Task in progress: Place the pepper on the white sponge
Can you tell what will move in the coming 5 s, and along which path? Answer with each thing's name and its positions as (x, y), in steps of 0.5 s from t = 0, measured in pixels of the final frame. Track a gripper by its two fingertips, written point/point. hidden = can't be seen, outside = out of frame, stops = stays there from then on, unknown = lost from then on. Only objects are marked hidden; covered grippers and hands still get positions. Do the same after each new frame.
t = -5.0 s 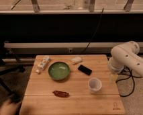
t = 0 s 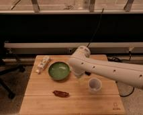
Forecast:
robot's right gripper: (81, 85)/(71, 72) (78, 86)/(67, 74) (75, 87)/(64, 76) (71, 89)/(60, 77) (69, 90)/(58, 79) (68, 92)/(57, 80) (67, 93)/(57, 81) (66, 95)/(57, 82) (66, 98)/(57, 86) (65, 100)/(57, 89) (62, 98)/(59, 94)

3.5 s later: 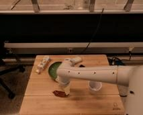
dark red pepper: (61, 94) (61, 94) (61, 95) (61, 95) (61, 92) (62, 88) (63, 85) (63, 81) (64, 78) (66, 75) (67, 73)
robot's right gripper: (66, 95)/(57, 82) (66, 98)/(57, 86) (65, 100)/(57, 89) (62, 98)/(59, 94) (61, 94)/(61, 93) (62, 91)/(62, 91) (65, 86)/(65, 85) (64, 84)/(64, 83) (64, 79)/(64, 78) (67, 76)/(67, 75) (68, 73)/(68, 72)

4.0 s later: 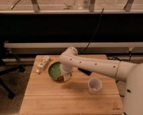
dark red pepper: (64, 78) (66, 75) (67, 73) (68, 71) (70, 69) (71, 67) (72, 66) (74, 66) (75, 64) (76, 62) (77, 60)
robot's right gripper: (64, 79)/(64, 78) (67, 76)/(67, 75) (68, 73)/(68, 72) (70, 70)/(69, 69) (70, 69)/(69, 68) (71, 69)/(70, 68) (71, 68)/(71, 68) (72, 68)/(72, 67) (74, 67)/(73, 66) (76, 64)/(76, 64) (77, 62)/(77, 61)

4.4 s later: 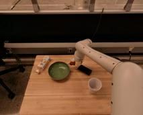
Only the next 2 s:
dark red pepper: (76, 63) (77, 60) (77, 59) (77, 58) (77, 57)
robot's right gripper: (75, 65)/(75, 64) (77, 62)/(76, 61) (77, 60)/(77, 59) (77, 61)/(76, 57) (78, 64)/(75, 54)

